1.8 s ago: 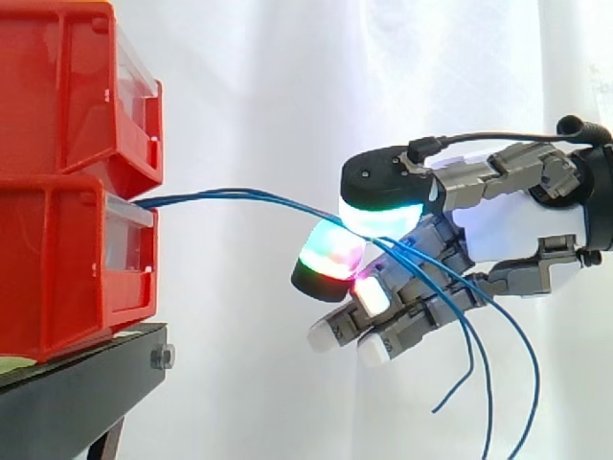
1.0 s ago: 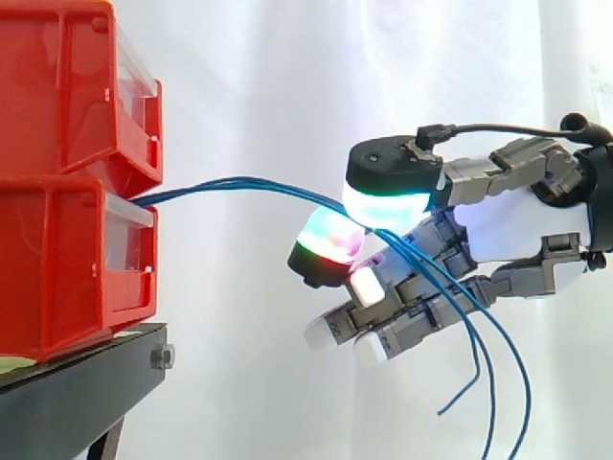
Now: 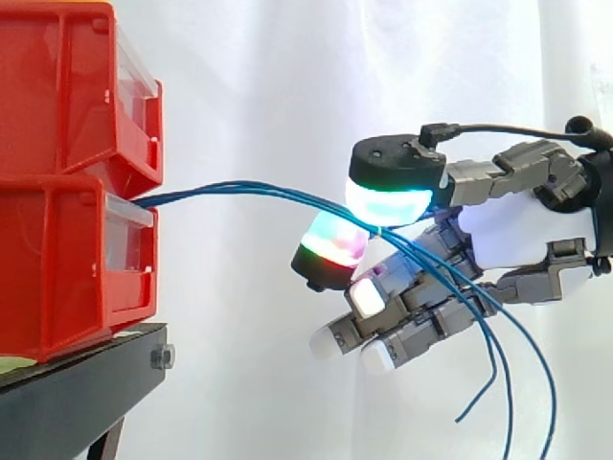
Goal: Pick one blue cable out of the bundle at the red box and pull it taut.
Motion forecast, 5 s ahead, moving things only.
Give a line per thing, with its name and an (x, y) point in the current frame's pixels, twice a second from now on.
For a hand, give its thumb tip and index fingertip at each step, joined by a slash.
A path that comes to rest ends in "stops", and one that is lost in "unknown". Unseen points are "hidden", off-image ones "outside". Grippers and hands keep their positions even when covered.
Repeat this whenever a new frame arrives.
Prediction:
blue cable: (398, 237) (389, 240) (377, 242) (375, 241) (376, 241) (371, 238) (375, 244) (380, 256) (379, 258) (387, 256) (392, 257)
blue cable: (381, 234) (376, 240) (370, 244) (368, 242) (368, 242) (300, 270) (291, 273) (288, 277) (289, 278) (286, 281) (284, 282)
blue cable: (374, 231) (373, 241) (371, 249) (364, 244) (364, 244) (281, 293) (253, 302) (257, 303) (253, 304) stops
robot hand with glowing fingertips: (364, 204)/(330, 231) (368, 214)/(333, 229) (372, 222)/(334, 229) (371, 223)/(336, 227) (369, 223)/(336, 227) (370, 227)/(337, 231) (369, 228)/(338, 234) (371, 237)/(339, 247) (370, 236)/(339, 250) (363, 214)/(341, 248) (368, 198)/(341, 248)

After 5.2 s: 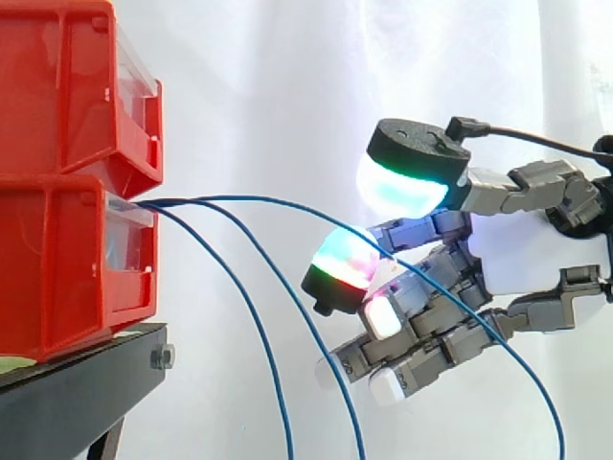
blue cable: (393, 258) (395, 258) (392, 252) (393, 249) (394, 248) (394, 246) (395, 245) (395, 245) (396, 247) (396, 250) (396, 256)
robot hand with glowing fingertips: (374, 193)/(341, 248) (380, 230)/(343, 249) (378, 240)/(344, 249) (374, 238)/(345, 249) (370, 232)/(344, 248) (373, 216)/(342, 248) (375, 198)/(341, 247) (369, 202)/(341, 247) (366, 218)/(342, 248) (368, 227)/(343, 252) (371, 238)/(346, 257)

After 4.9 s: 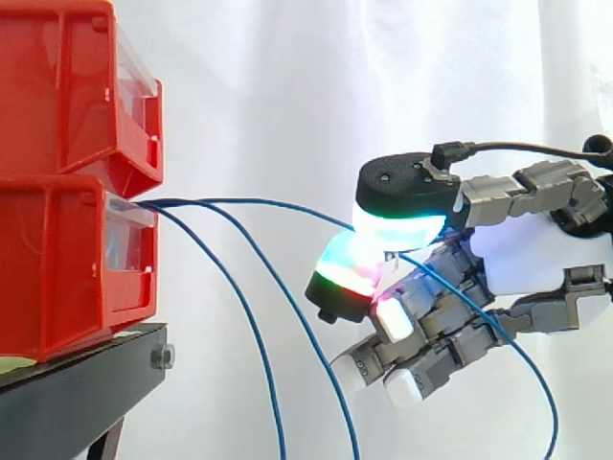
blue cable: (396, 253) (398, 263) (400, 268) (400, 274) stops
robot hand with glowing fingertips: (369, 234)/(345, 254) (382, 251)/(356, 268) (397, 266)/(372, 282) (407, 278)/(383, 293) stops

